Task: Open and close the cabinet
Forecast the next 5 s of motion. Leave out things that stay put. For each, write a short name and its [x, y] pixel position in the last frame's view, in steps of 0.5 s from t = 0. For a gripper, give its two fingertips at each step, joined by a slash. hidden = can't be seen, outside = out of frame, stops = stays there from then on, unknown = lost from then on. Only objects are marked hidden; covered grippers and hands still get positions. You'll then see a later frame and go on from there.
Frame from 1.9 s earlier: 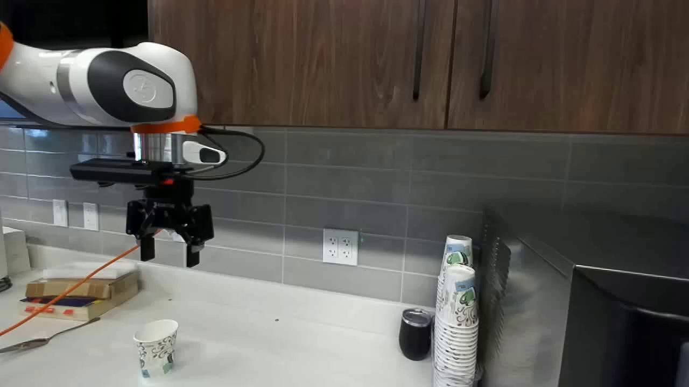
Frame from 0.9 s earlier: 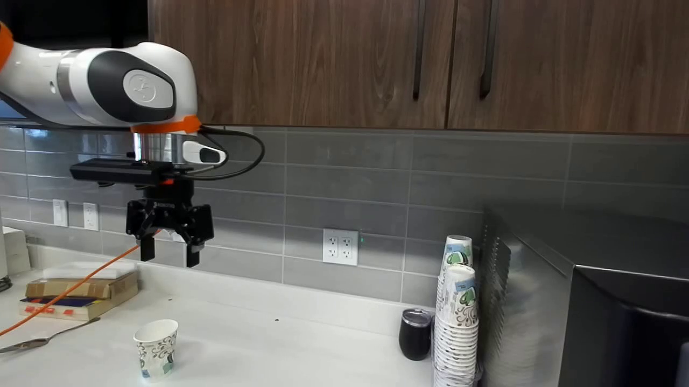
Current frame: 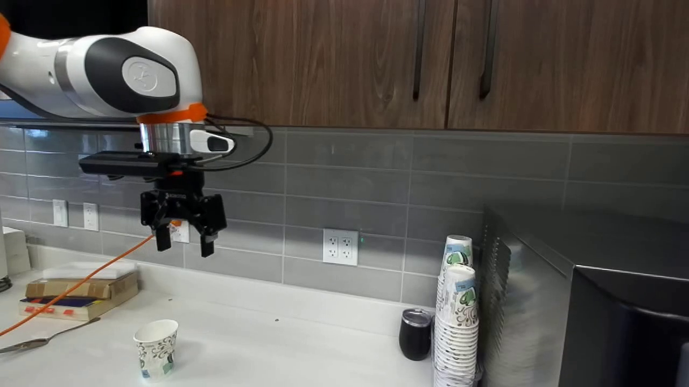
black robot gripper: [165, 249]/[208, 256] [207, 208]/[249, 213] [242, 140]/[284, 135] [278, 70]/[324, 55] [316, 33]/[366, 15] [357, 25]/[406, 8] [397, 17]/[447, 2] [411, 22]/[461, 4] [410, 27]/[458, 10] [409, 25]/[448, 12] [410, 19]/[437, 10]

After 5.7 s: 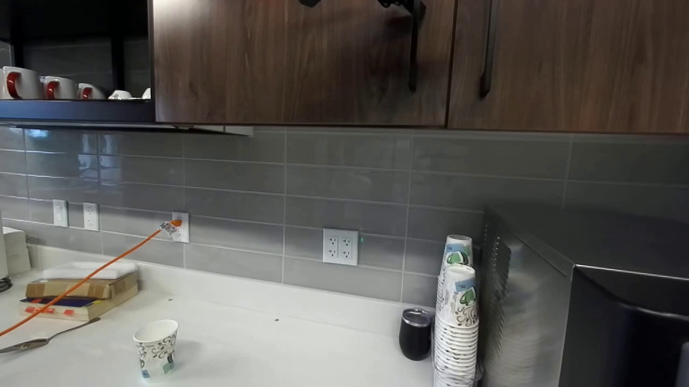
brown wooden cabinet door: [300, 61] [297, 60] [287, 57] [265, 52] [242, 48] [208, 45] [188, 43] [186, 43] [187, 43] [200, 45] [228, 48]

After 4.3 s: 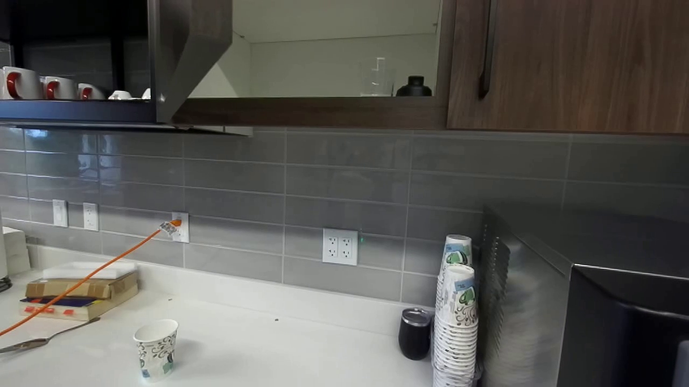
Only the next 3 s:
brown wooden cabinet door: [187, 43] [215, 46] [243, 50] [267, 53] [278, 56] [289, 59] [295, 60]

